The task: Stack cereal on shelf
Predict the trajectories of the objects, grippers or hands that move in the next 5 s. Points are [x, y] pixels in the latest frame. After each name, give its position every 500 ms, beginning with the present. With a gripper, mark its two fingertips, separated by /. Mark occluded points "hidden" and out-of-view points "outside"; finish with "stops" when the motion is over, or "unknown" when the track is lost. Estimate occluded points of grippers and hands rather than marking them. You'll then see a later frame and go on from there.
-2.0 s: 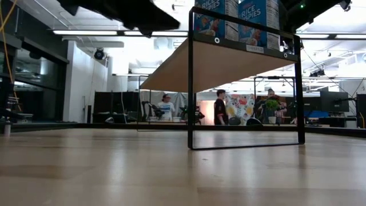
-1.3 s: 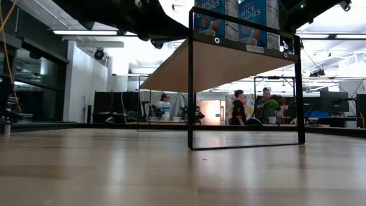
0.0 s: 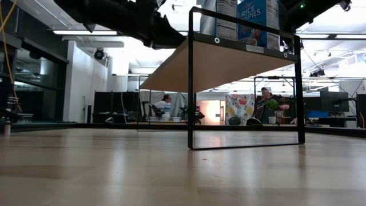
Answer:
robot's left gripper: [193, 44]/[193, 44] [198, 47]/[198, 47] [200, 41]/[200, 41] [201, 39]/[201, 39] [176, 32]/[176, 32] outside outside outside [105, 5]/[105, 5] stops
robot's right gripper: [249, 42]/[255, 48] [249, 42]/[254, 48] [249, 42]/[254, 48] [249, 42]/[254, 48] [249, 42]/[254, 48] [249, 42]/[254, 48] [248, 3]/[252, 14] outside/[346, 11] outside outside outside

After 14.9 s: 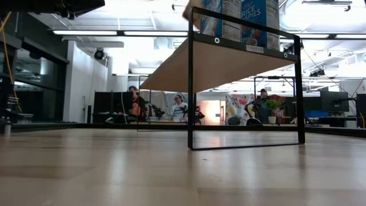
yellow cereal box: hidden hidden [210, 25] [208, 25] [207, 26] [206, 28] [206, 29] [206, 29] [206, 29] [206, 31] [206, 32]
robot's right gripper: outside [211, 20]/[217, 23] [213, 21]/[219, 24] [210, 29]/[216, 31] [210, 29]/[219, 33] [207, 29]/[217, 34] [203, 28]/[214, 33] [203, 28]/[214, 33] [204, 33]/[216, 37] [205, 39]/[217, 42] [201, 38]/[213, 42]

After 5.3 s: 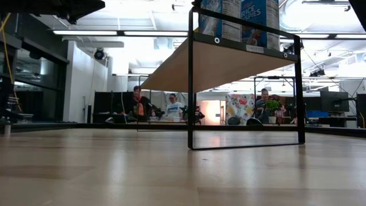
robot's left gripper: [105, 4]/[105, 4] [105, 4]/[105, 4] [105, 4]/[105, 4] [105, 5]/[105, 5] [106, 10]/[106, 10] [104, 3]/[104, 3] outside outside outside outside outside
robot's right gripper: [203, 38]/[214, 42] [204, 37]/[217, 41] [202, 32]/[222, 39] [208, 4]/[224, 15] outside outside/[267, 8] outside outside outside outside outside

